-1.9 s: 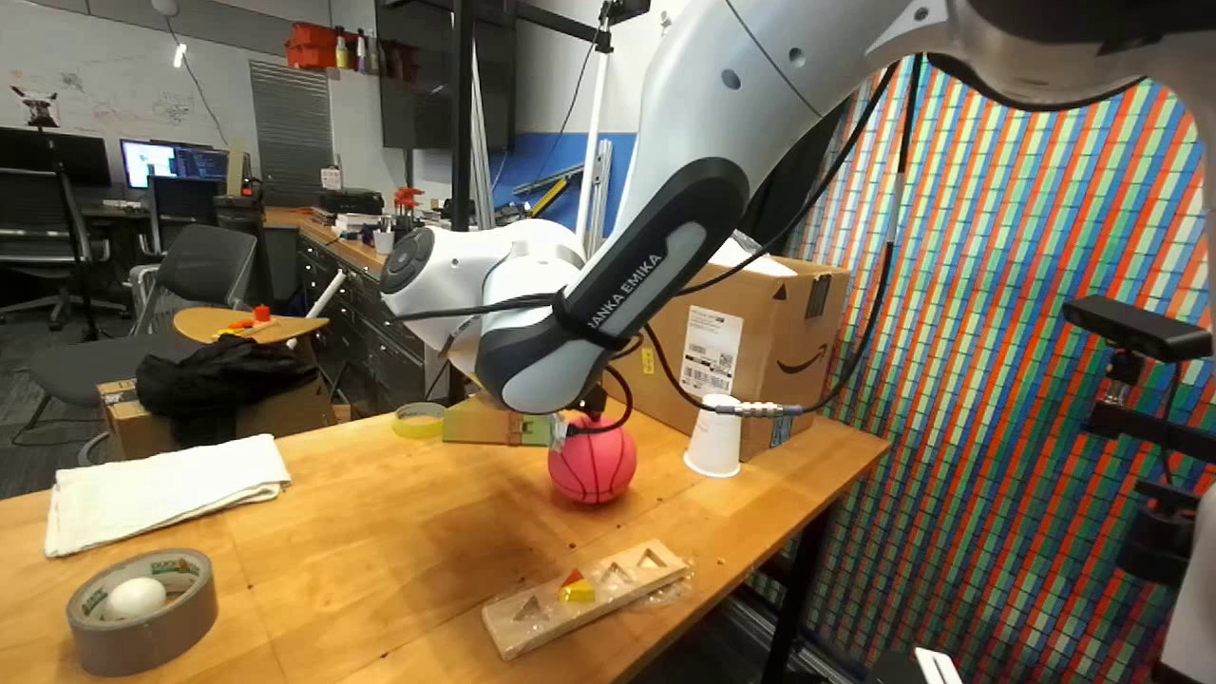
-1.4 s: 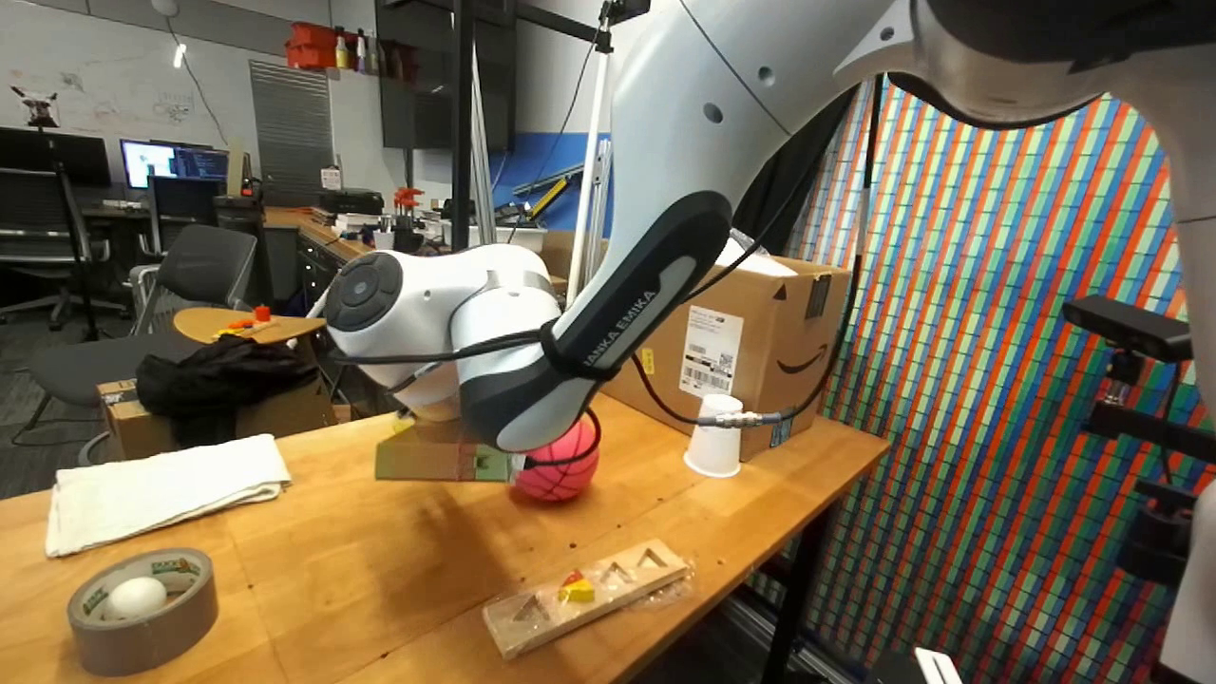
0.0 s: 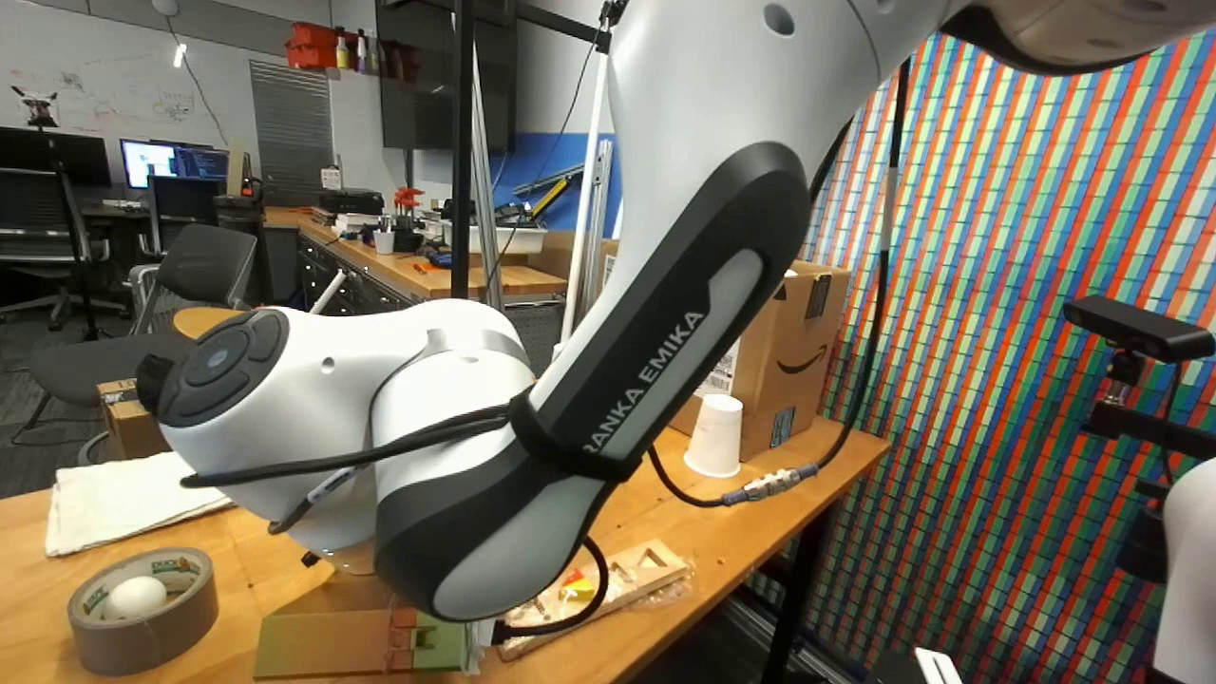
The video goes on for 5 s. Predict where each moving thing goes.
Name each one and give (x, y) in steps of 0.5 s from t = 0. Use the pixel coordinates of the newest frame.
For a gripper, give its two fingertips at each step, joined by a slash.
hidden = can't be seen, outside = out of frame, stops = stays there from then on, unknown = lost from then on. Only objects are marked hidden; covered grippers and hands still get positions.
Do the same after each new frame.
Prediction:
pink basketball: hidden hidden (541, 443) (551, 452) (560, 461) (561, 463) (544, 448) (528, 434) hidden hidden hidden
gripper: (497, 580)/(413, 586) (495, 563)/(415, 561) (484, 493)/(416, 477) (535, 471)/(477, 455) (567, 475)/(512, 463) (561, 474)/(506, 464) (535, 391)/(482, 385) (473, 398)/(411, 398) (438, 514)/(359, 522) (435, 550)/(349, 555) (416, 564)/(323, 564)

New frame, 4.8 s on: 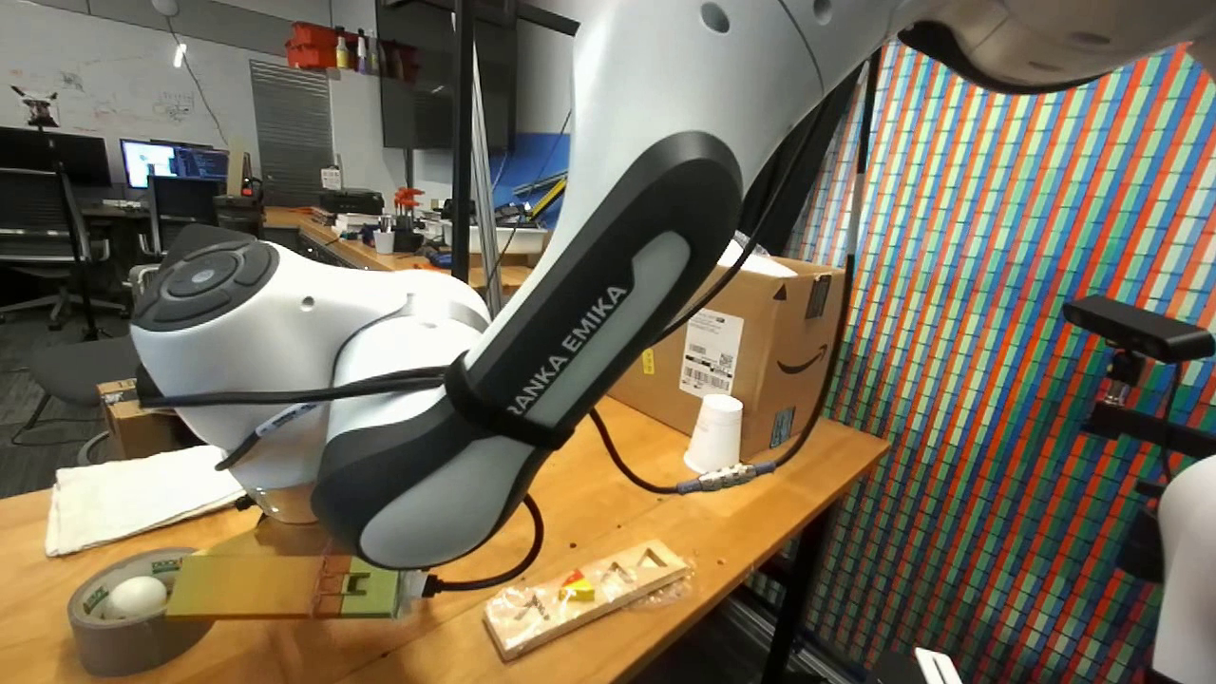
pink basketball: hidden hidden hidden (515, 429) (498, 444) (466, 467) (473, 463) (490, 452) (501, 444) (495, 444) (508, 437)
gripper: (423, 560)/(332, 561) (415, 570)/(322, 569) (427, 554)/(341, 544) (427, 494)/(357, 472) (452, 494)/(400, 467) (430, 507)/(386, 474) (393, 530)/(350, 492) (388, 536)/(347, 498) (396, 502)/(354, 466) (433, 503)/(390, 475) (467, 484)/(421, 463)

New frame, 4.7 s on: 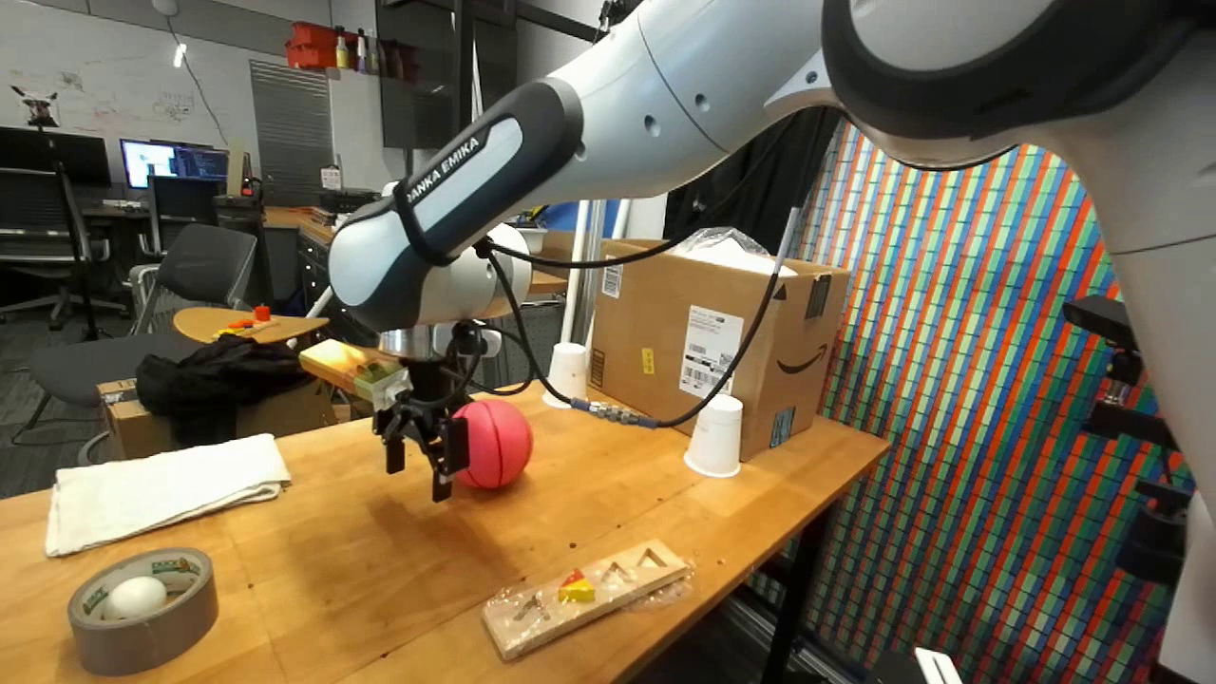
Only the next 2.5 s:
pink basketball: (488, 445) (525, 430) (562, 416) (614, 408) (657, 418) (648, 429)
gripper: (443, 498)/(399, 473) (505, 456)/(458, 441) (569, 375)/(522, 367) (523, 374)/(470, 369) (510, 407)/(455, 401) (506, 412)/(452, 402)

